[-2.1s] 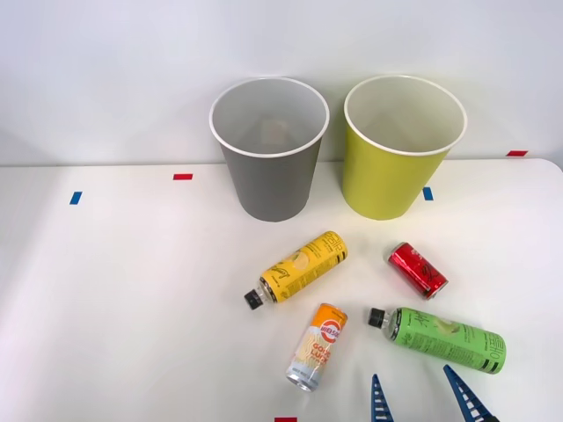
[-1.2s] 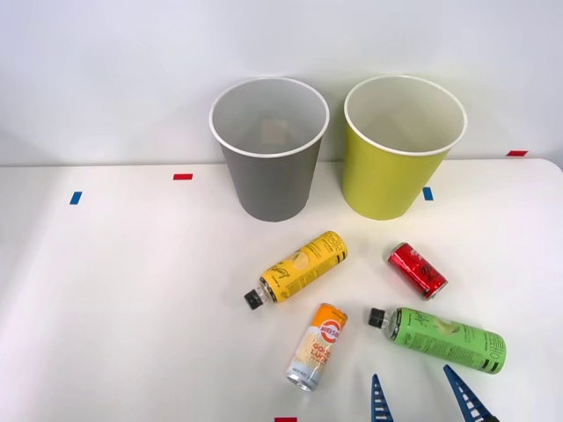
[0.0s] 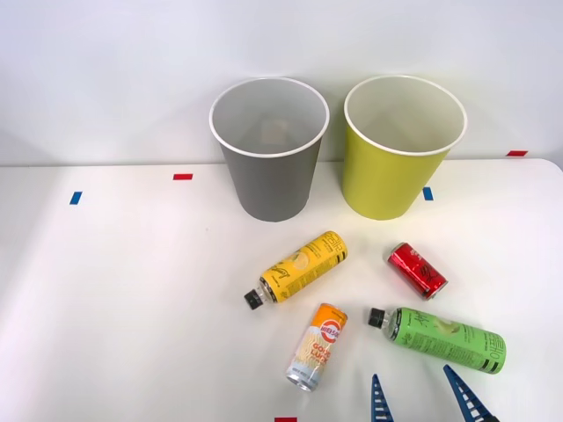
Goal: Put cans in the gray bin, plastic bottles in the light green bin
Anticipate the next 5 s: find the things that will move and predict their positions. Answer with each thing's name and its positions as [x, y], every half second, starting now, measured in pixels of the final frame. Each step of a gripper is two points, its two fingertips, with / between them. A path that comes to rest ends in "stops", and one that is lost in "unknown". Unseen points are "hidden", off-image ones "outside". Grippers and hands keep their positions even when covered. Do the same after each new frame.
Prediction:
robot's right gripper: [378, 378]/[444, 370] [378, 378]/[444, 370] [378, 378]/[444, 370] [378, 378]/[444, 370] [378, 378]/[444, 370] [384, 385]/[451, 375] [401, 363]/[465, 341] [411, 365]/[467, 332] [412, 368]/[460, 327] [412, 373]/[458, 329] [439, 370]/[460, 305]

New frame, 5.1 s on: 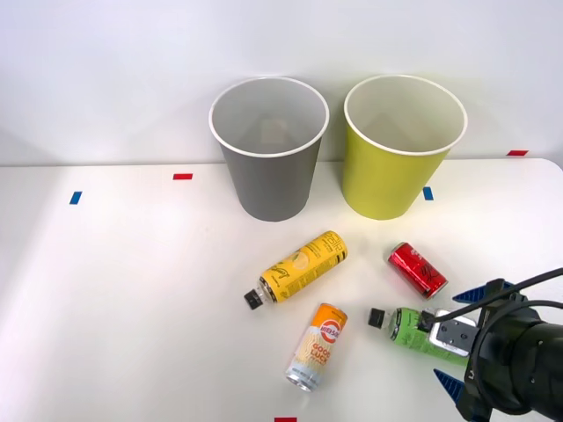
green plastic bottle: [440, 339] [440, 339] [440, 339] [440, 339] [440, 339] [439, 338] [424, 323] [388, 273] [380, 180] [402, 94] [418, 46]
robot's right gripper: [439, 370]/[458, 304] [432, 378]/[445, 312] [424, 372]/[438, 310] [412, 364]/[424, 305] [410, 364]/[421, 305] [412, 342]/[416, 322] [400, 312]/[400, 311] [363, 271]/[363, 270] [356, 163]/[357, 162] [392, 60]/[393, 59] [415, 22]/[416, 22]

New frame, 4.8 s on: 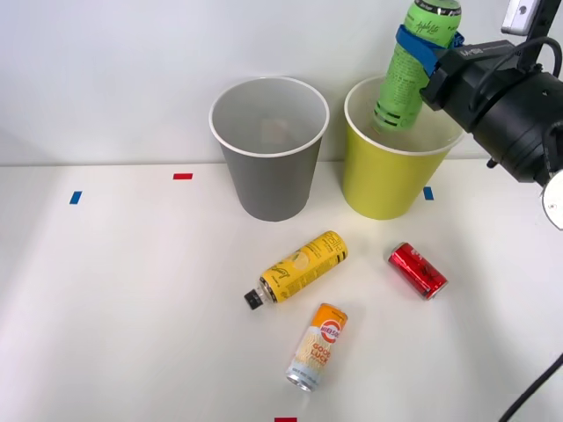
green plastic bottle: [420, 50] [414, 58] [406, 102] [399, 146] [394, 172] stops
robot's right gripper: [412, 27]/[413, 27] [405, 18]/[406, 18] [387, 19]/[415, 18] [378, 39]/[438, 23] [412, 125]/[477, 105] [461, 200]/[525, 201] [477, 258]/[543, 271] [474, 265]/[545, 275] [446, 295]/[513, 296] [429, 357]/[504, 349] [411, 409]/[485, 397]

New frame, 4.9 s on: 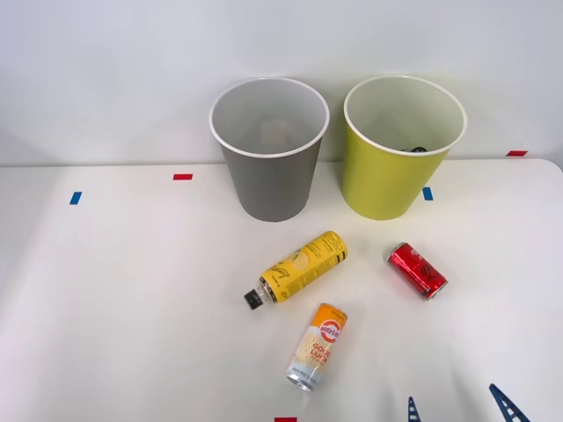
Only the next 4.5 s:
robot's right gripper: [414, 404]/[489, 392] outside/[483, 411] stops

